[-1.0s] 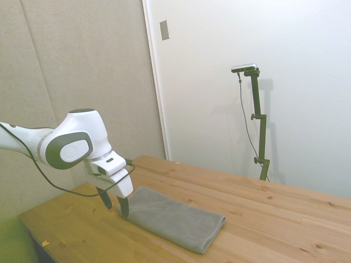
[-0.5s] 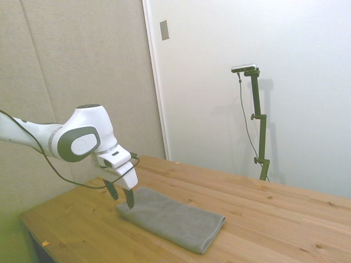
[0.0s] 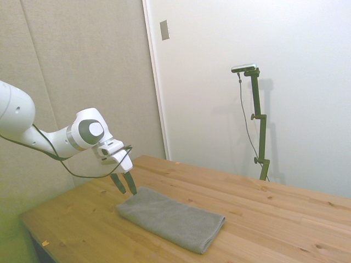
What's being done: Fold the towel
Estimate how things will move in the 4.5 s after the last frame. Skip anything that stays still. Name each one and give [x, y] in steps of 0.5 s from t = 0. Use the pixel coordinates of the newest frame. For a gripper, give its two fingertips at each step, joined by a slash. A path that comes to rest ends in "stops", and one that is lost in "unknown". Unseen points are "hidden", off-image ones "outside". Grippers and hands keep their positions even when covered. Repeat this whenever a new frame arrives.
gray towel: [172, 218] [172, 218] [172, 218] [172, 218] [172, 218] [171, 217] [168, 214] [169, 212] [175, 216] [179, 219]
gripper: [133, 192]/[124, 192] [130, 193]/[122, 196] [132, 198]/[124, 201] [142, 200]/[134, 203] [141, 202]/[134, 205] [138, 203]/[135, 205] [135, 190]/[135, 190] [153, 177]/[153, 177] [174, 189]/[174, 189] [182, 201]/[182, 201]

